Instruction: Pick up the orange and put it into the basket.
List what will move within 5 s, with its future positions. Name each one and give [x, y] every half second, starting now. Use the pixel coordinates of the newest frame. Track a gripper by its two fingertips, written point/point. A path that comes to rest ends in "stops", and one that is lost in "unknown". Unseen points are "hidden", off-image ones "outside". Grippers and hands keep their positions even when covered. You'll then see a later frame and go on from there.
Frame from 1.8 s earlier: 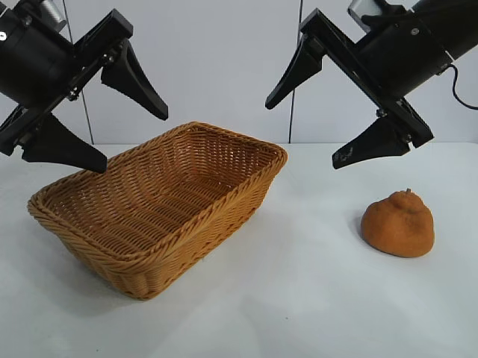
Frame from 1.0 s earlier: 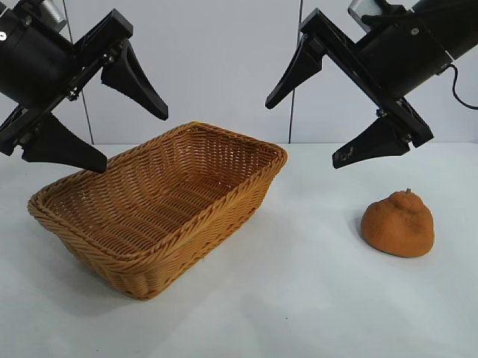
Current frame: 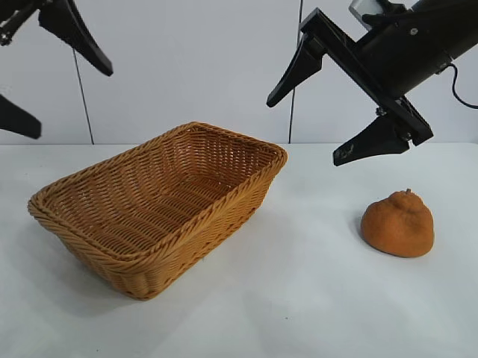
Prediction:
woven wicker basket: [158, 209] [158, 209] [158, 209] [158, 209] [158, 209] [158, 209] [165, 210] [179, 206] [203, 199] [208, 217] [211, 225]
left gripper: [111, 75]/[38, 137] [80, 143]/[1, 190] [103, 210]/[22, 261] [107, 221]/[35, 275] [102, 231]/[46, 279] [89, 238]/[56, 274] [84, 241]/[64, 266] [86, 233]/[74, 247] [106, 204]/[86, 206] [112, 212]/[88, 209] [122, 217]/[83, 220]

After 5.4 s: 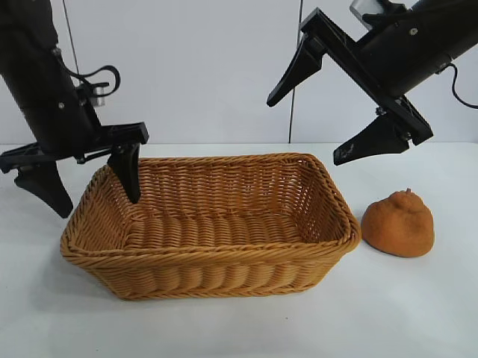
soft orange with knobby top: [397, 225] [397, 225] [397, 225] [397, 225] [397, 225] [397, 225] [397, 225] [397, 225] [397, 224] [397, 221] [410, 161]
left gripper: [135, 202]/[66, 217] [80, 151]/[32, 166] [4, 143]/[0, 157] outside outside outside outside outside outside outside outside
right gripper: [269, 105]/[335, 163] [269, 105]/[335, 163] [269, 106]/[335, 164] [268, 107]/[334, 165] [276, 106]/[344, 160] [301, 102]/[377, 142] [326, 103]/[408, 130] [348, 153]/[428, 180] [372, 197]/[438, 217] [398, 216]/[420, 214] [411, 157]/[435, 152]

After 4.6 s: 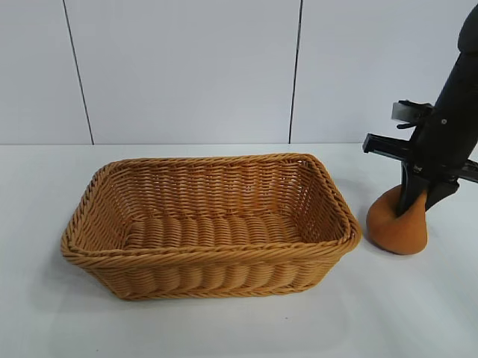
soft orange with knobby top: [397, 220] [409, 149] [323, 146] [237, 142] [221, 171] [221, 207] [221, 223] stops
right gripper: [398, 214]/[420, 213] [410, 145]/[434, 140] [324, 143]/[348, 138] [239, 141]/[262, 135] [212, 160]/[255, 161] [199, 186]/[267, 194] [223, 166]/[302, 173] [275, 112]/[353, 110] [369, 99]/[449, 103] [418, 115]/[477, 121] [453, 139]/[477, 145]

